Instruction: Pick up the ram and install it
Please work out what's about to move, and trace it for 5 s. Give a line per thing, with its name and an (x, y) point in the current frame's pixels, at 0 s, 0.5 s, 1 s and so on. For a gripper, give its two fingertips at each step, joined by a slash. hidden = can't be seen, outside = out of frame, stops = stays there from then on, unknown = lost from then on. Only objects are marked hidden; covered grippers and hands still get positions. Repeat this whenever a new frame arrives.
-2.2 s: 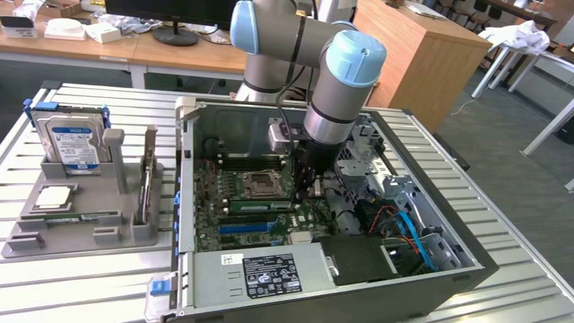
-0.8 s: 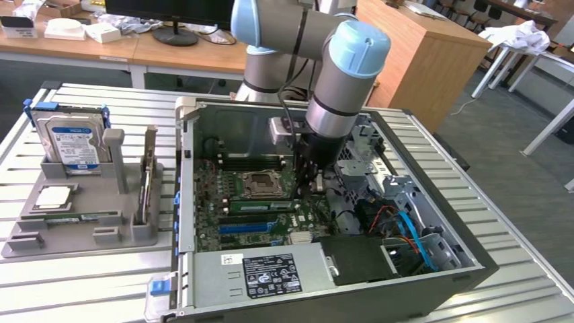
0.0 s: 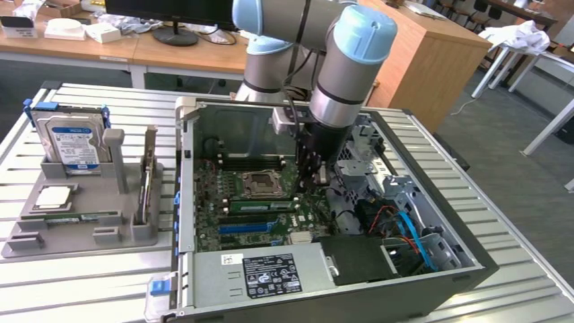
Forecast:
black robot gripper: (300, 193)/(300, 190) (302, 190)/(302, 188) (303, 188)/(303, 185) (303, 188)/(303, 185) (299, 188)/(299, 185) (292, 188)/(292, 185) (286, 188)/(286, 185) (280, 188)/(280, 185) (274, 188)/(274, 185) (269, 188)/(269, 185) (264, 188)/(264, 185)

